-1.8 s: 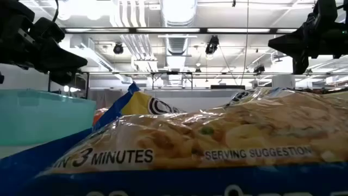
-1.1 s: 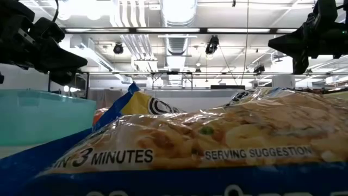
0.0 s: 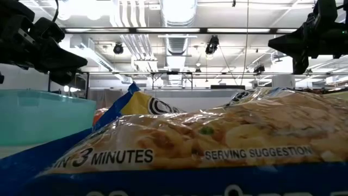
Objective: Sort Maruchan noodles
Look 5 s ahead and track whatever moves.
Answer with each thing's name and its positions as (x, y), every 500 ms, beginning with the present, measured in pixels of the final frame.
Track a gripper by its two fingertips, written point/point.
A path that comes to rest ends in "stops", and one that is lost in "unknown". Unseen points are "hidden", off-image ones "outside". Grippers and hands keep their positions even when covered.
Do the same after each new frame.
robot's left gripper: (86, 65)/(86, 65) (86, 65)/(86, 65) (86, 65)/(86, 65) (87, 65)/(87, 65) (87, 65)/(87, 65) (87, 65)/(87, 65) (87, 65)/(87, 65) (94, 67)/(94, 67) (96, 63)/(96, 63) stops

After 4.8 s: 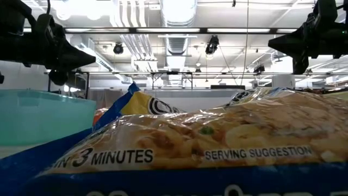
robot's left gripper: (96, 62)/(96, 62) (95, 64)/(95, 64) (97, 56)/(97, 56) (98, 51)/(98, 51) (101, 72)/(101, 72) (99, 79)/(99, 79) (100, 80)/(100, 80) (100, 85)/(101, 83) (105, 83)/(108, 81) (109, 96)/(111, 96) (121, 103)/(127, 106)

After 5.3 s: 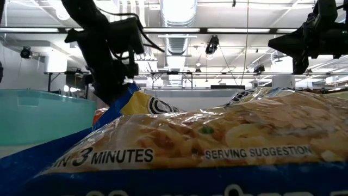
orange Maruchan noodle packet: (113, 120) (113, 120) (113, 120) (113, 120) (113, 106) (111, 89) (98, 78) (81, 68) (64, 59) (57, 67) (57, 86)
robot's left gripper: (117, 111)/(126, 116) (110, 116)/(119, 125) (107, 115)/(113, 123) (109, 118)/(110, 119) (117, 95)/(117, 95) (118, 73)/(118, 73) (113, 52)/(113, 52) (94, 51)/(94, 51) (74, 50)/(74, 50) (59, 50)/(59, 50) (55, 60)/(58, 59)

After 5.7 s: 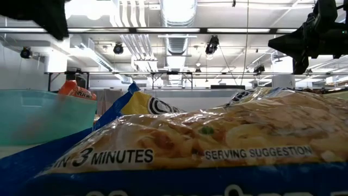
orange Maruchan noodle packet: (57, 113) (57, 113) (57, 113) (57, 113) (57, 113) (57, 113) (57, 112) (58, 111) (58, 110) (66, 95) (59, 107)
robot's left gripper: (63, 39)/(66, 36) (58, 21)/(51, 20) (60, 52)/(44, 52) (76, 68)/(46, 73) (78, 82)/(48, 86) (84, 89)/(55, 92) (79, 98)/(58, 100) (68, 107)/(59, 107) (56, 103)/(55, 103) (65, 90)/(65, 90) (59, 100)/(59, 100)

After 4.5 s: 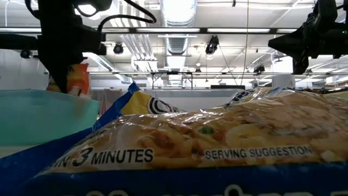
orange Maruchan noodle packet: (66, 95) (59, 107) (57, 112) stops
robot's left gripper: (65, 90)/(65, 90) (59, 100)/(59, 100) (62, 109)/(61, 109) (62, 86)/(56, 88) (103, 65)/(98, 66) (120, 70)/(120, 73) (99, 94)/(103, 94) (85, 99)/(94, 96) (76, 110)/(93, 104) (77, 118)/(93, 109) (80, 126)/(97, 117)

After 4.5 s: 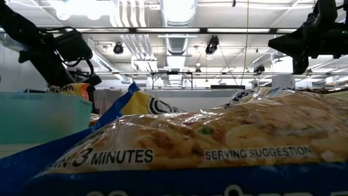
red Maruchan noodle packet: (92, 120) (92, 120) (92, 119) (98, 110) (120, 81) (144, 61) (154, 57) (167, 60) (179, 68) (182, 75) (185, 82)
translucent white plastic container: (192, 110) (192, 110) (192, 110) (192, 110) (192, 110) (192, 110) (192, 110) (192, 110) (191, 110) (188, 110) (186, 111)
robot's left gripper: (77, 118)/(93, 109) (80, 126)/(97, 117) (87, 128)/(100, 122) (103, 114)/(104, 114) (131, 78)/(132, 78) (147, 57)/(147, 57) (155, 49)/(155, 49) (170, 53)/(170, 53) (175, 65)/(175, 65) (172, 68)/(172, 68) (175, 85)/(175, 85)

